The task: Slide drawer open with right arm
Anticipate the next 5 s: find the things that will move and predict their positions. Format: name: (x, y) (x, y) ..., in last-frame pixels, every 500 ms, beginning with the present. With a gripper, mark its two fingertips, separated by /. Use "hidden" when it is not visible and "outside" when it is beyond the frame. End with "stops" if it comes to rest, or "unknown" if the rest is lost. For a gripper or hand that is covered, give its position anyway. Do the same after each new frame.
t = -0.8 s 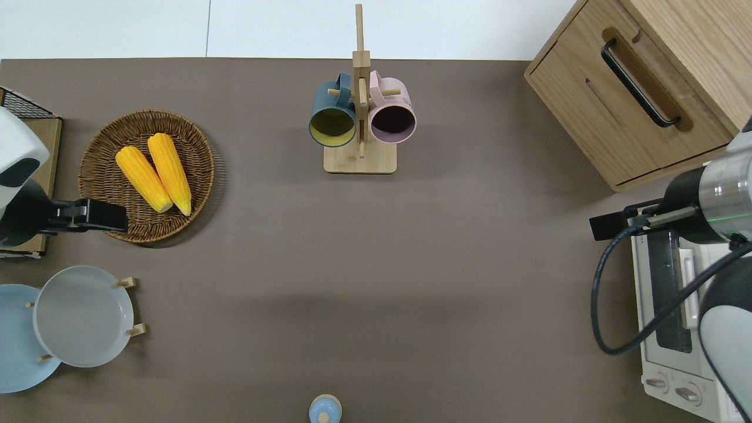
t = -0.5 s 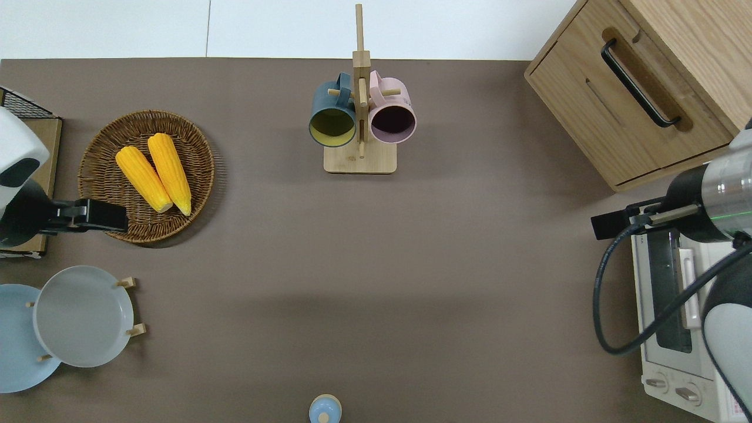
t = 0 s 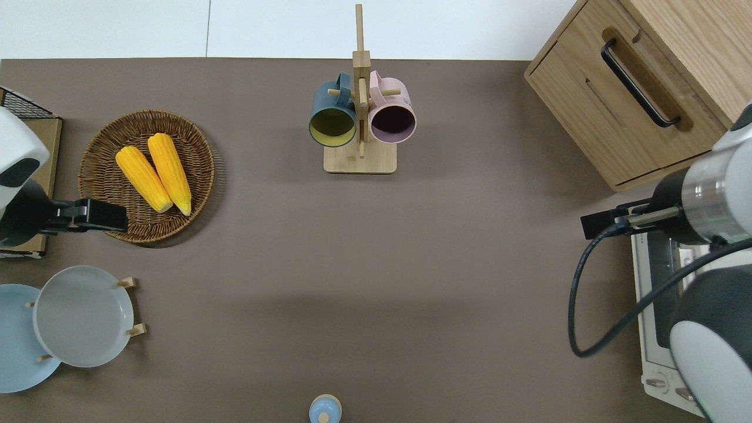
wooden drawer with black handle: (717, 33) (717, 33) (717, 33) (717, 33) (717, 33) (717, 33) (717, 33) (717, 33) (717, 33) (704, 43) (666, 69)
small green carton: hidden hidden hidden hidden hidden hidden hidden hidden hidden (672, 82) (637, 108)
robot's right gripper: (662, 213)/(595, 227) (650, 197)/(578, 220) (633, 156)/(571, 184) (589, 130)/(546, 156) (615, 106)/(577, 129) (634, 86)/(597, 109) (646, 70)/(611, 93) (654, 65)/(621, 87) (645, 71)/(637, 76) (632, 79)/(624, 84) (594, 107)/(587, 111)

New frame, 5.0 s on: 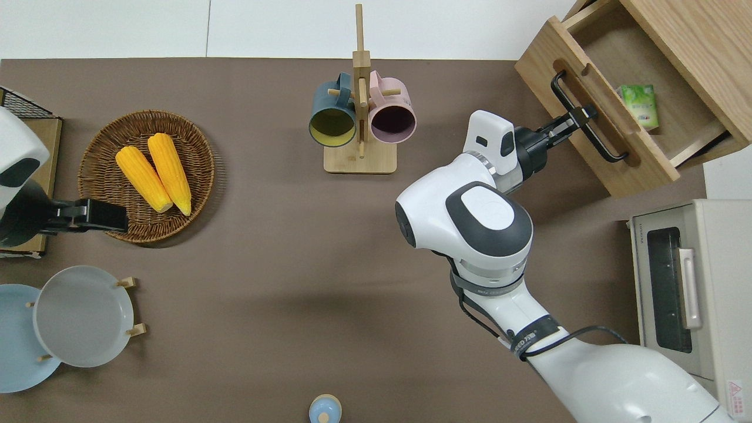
wooden drawer with black handle: (666, 69) (634, 93) (603, 116) (596, 121) (590, 126) stops
small green carton: (637, 108) (609, 130) (580, 152) (574, 156) (568, 160) stops
robot's right gripper: (594, 107)/(587, 111) (556, 135)/(550, 139) (531, 158)/(525, 162) (519, 172)/(513, 175) (528, 179)/(503, 191) (532, 178)/(499, 193) (526, 192)/(490, 207) (556, 198)/(495, 221) (613, 211)/(542, 232) (654, 236)/(586, 250) (678, 244)/(614, 253)

